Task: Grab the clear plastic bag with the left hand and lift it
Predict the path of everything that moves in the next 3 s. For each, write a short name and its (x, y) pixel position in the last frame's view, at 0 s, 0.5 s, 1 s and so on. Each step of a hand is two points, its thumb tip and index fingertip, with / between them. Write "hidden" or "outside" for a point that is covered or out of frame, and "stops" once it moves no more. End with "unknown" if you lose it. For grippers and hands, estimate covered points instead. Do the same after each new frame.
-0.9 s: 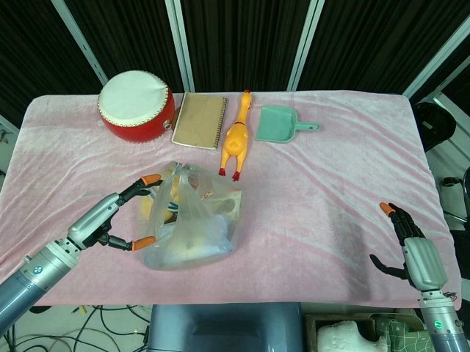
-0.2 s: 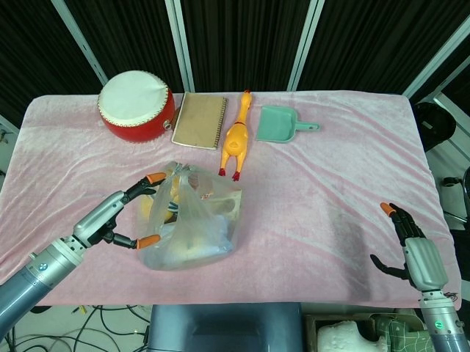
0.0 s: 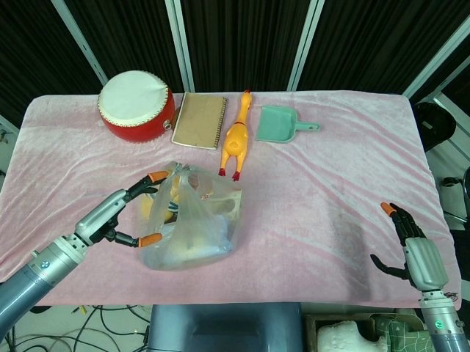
clear plastic bag with items: (190, 219) (190, 219) (190, 218) (191, 218) (192, 218) (205, 215) (234, 203)
left robot hand: (162, 236)/(168, 173) (179, 233)/(178, 173) (199, 235)/(209, 182) (201, 238)/(213, 185) (225, 238)/(238, 185) (240, 213)/(238, 186) (236, 192)/(209, 187)

